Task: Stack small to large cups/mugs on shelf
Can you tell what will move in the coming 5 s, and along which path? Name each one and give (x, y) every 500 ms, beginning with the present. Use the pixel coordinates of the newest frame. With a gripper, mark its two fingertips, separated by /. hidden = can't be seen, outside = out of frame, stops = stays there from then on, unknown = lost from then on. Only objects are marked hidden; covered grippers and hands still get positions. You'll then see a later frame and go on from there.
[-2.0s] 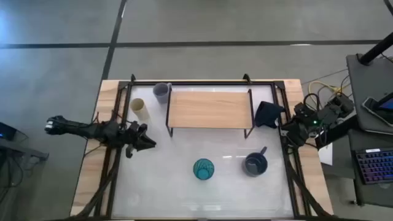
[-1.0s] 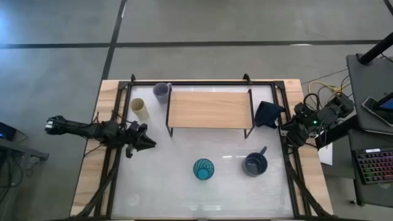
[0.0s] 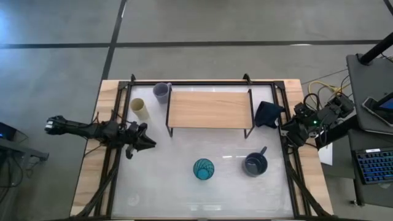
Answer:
robot's left gripper: (156, 145)/(156, 147) (146, 105)/(146, 104) (144, 103)/(144, 103) (141, 100)/(142, 100) (154, 113)/(153, 114) (180, 124)/(180, 126) (192, 130)/(193, 134) (198, 150)/(199, 157) (199, 157)/(201, 163) stops
robot's right gripper: (281, 129)/(281, 127) (281, 129)/(281, 127) (278, 118)/(278, 117) (283, 95)/(283, 94) (294, 81)/(294, 80) (280, 89)/(280, 88) (273, 96)/(274, 92) (276, 96)/(279, 90) stops

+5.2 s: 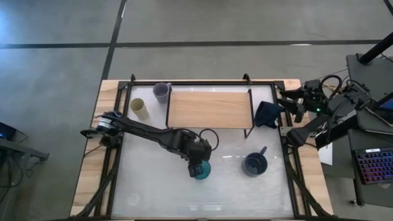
teal patterned glass: (200, 169) (195, 148) (187, 113) (179, 103) stops
robot's left gripper: (198, 156)/(199, 160) (187, 138)/(187, 138) (176, 93)/(176, 93) (170, 95)/(170, 95) (169, 93)/(169, 94) (168, 92)/(171, 95) (168, 88)/(170, 91) (146, 80)/(149, 81) (128, 93)/(131, 96) (125, 99)/(130, 103) (128, 95)/(134, 99)
robot's right gripper: (276, 99)/(279, 93) (277, 97)/(280, 90) (278, 94)/(281, 90) (272, 102)/(276, 99) (268, 104)/(273, 101) (269, 103)/(274, 100) (274, 99)/(278, 96) (278, 93)/(282, 90) (277, 94)/(281, 92) (277, 94)/(281, 92) (273, 97)/(278, 96)

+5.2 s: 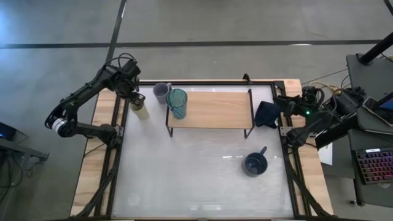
beige cup: (139, 109) (139, 109) (138, 108) (138, 100) (149, 74) (185, 65) (196, 89) (197, 93) (201, 94) (200, 97) (199, 100)
robot's left gripper: (129, 96)/(135, 100) (131, 100)/(136, 103) (134, 100)/(135, 100) (131, 92)/(131, 92) (137, 70)/(137, 70) (173, 60)/(173, 60) (187, 80)/(187, 80) (190, 83)/(190, 83) (194, 84)/(194, 84) (194, 87)/(194, 87) (194, 89)/(194, 89)
robot's right gripper: (273, 98)/(277, 96) (273, 98)/(277, 96) (273, 97)/(278, 96) (277, 94)/(281, 93) (278, 92)/(282, 91) (274, 96)/(278, 94) (271, 99)/(276, 97) (264, 106)/(266, 103) (259, 105)/(259, 105) (236, 109)/(236, 109) (219, 104)/(219, 104)

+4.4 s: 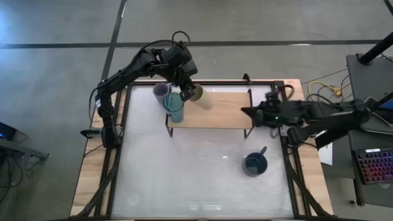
beige cup: (200, 97) (199, 99) (199, 102) (199, 103) stops
robot's left gripper: (194, 86)/(194, 86) (194, 89)/(194, 89) (193, 92)/(193, 92) (193, 94)/(193, 94) (194, 93)/(194, 93) (194, 92)/(195, 95) (193, 89)/(194, 93) (174, 75)/(177, 79) (154, 90)/(158, 93) (161, 112)/(164, 114) (167, 112)/(170, 114)
robot's right gripper: (240, 108)/(240, 108) (221, 105)/(221, 105) (211, 106)/(211, 106) (211, 109)/(211, 109) (208, 112)/(208, 112) (208, 112)/(208, 112) (208, 112)/(208, 112) (208, 110)/(208, 110) (208, 110)/(208, 110) (208, 106)/(208, 106) (209, 106)/(209, 106)

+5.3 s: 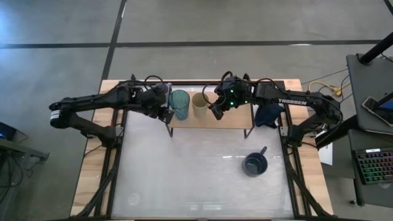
lavender mug: (162, 93) (162, 93) (162, 93) (162, 93) (162, 93) (162, 93) (162, 93) (162, 93) (159, 95) (149, 101) (142, 115)
robot's left gripper: (165, 111)/(168, 113) (160, 105)/(164, 106) (155, 100)/(159, 101) (147, 90)/(151, 91) (141, 84)/(145, 85) (148, 83)/(152, 83) (150, 85)/(154, 86) (152, 85)/(156, 86) (151, 90)/(154, 90) (144, 97)/(144, 97) (136, 109)/(136, 109)
robot's right gripper: (208, 107)/(208, 107) (208, 108)/(208, 108) (207, 100)/(207, 100) (214, 96)/(215, 95) (223, 93)/(227, 90) stops

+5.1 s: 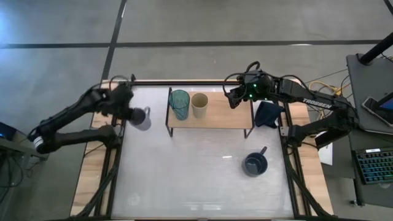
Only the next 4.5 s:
lavender mug: (141, 118) (142, 143) (155, 163) (167, 174) (172, 177) (174, 176) (172, 174) stops
robot's left gripper: (133, 116)/(133, 116) (138, 136)/(138, 136) (151, 155)/(151, 155) (165, 166)/(165, 166) (169, 169)/(169, 169) (171, 169)/(171, 169) (171, 167)/(172, 171) (161, 163)/(163, 166) (155, 168)/(158, 170) (154, 182)/(155, 182)
robot's right gripper: (225, 94)/(230, 91) (225, 94)/(229, 91) (225, 94)/(229, 92) (227, 98)/(230, 95) (229, 99)/(232, 96) (229, 99)/(232, 96) (228, 99)/(233, 95) (228, 99)/(233, 95) (229, 98)/(233, 93) (230, 103)/(234, 98)

